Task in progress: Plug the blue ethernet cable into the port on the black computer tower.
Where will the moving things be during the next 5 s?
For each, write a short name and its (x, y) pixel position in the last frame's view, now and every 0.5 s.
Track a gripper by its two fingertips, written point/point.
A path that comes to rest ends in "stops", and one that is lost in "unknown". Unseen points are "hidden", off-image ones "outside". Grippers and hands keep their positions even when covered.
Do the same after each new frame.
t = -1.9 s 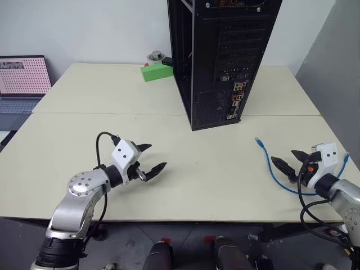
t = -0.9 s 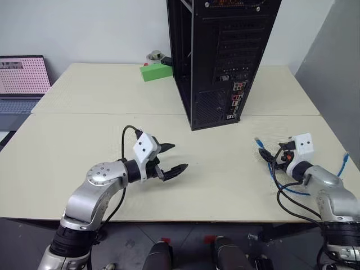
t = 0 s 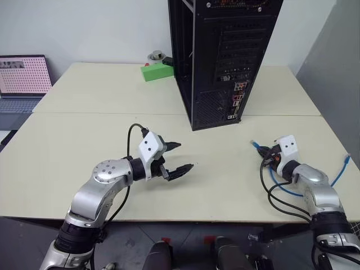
blue ethernet cable: (300, 178) (271, 187) (263, 191) (263, 191) (264, 192) (266, 193) (266, 191) (267, 188) (270, 183) (279, 169) (282, 162)
left gripper: (181, 145)/(194, 165) (196, 153)/(202, 177) (200, 163)/(201, 178) (200, 169)/(200, 175) (203, 167)/(203, 173) (207, 167)/(206, 172) (207, 164)/(206, 169) (204, 161)/(205, 171) (198, 157)/(204, 175) (196, 135)/(214, 147) (195, 122)/(219, 130)
right gripper: (259, 146)/(256, 148) (219, 162)/(218, 166) (207, 169)/(207, 174) (206, 169)/(206, 174) (217, 162)/(214, 181) (212, 162)/(206, 178) (208, 163)/(205, 171) (212, 157)/(210, 162) (219, 146)/(217, 150) (240, 117)/(238, 120) (247, 102)/(245, 104)

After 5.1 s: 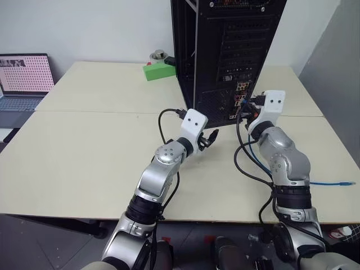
blue ethernet cable: (282, 161) (279, 160) (280, 160) (278, 160) (277, 159) (276, 159) (276, 159) (274, 157) (273, 157) (269, 155) (269, 155)
right gripper: (246, 102)/(244, 104) (241, 100)/(239, 102) (243, 98)/(241, 100) (242, 98)/(240, 101) (240, 99)/(238, 102) (239, 99)/(236, 101) (237, 98)/(235, 101) (236, 98)/(234, 100) (235, 97)/(233, 100) (232, 96)/(229, 98) (232, 95)/(229, 98)

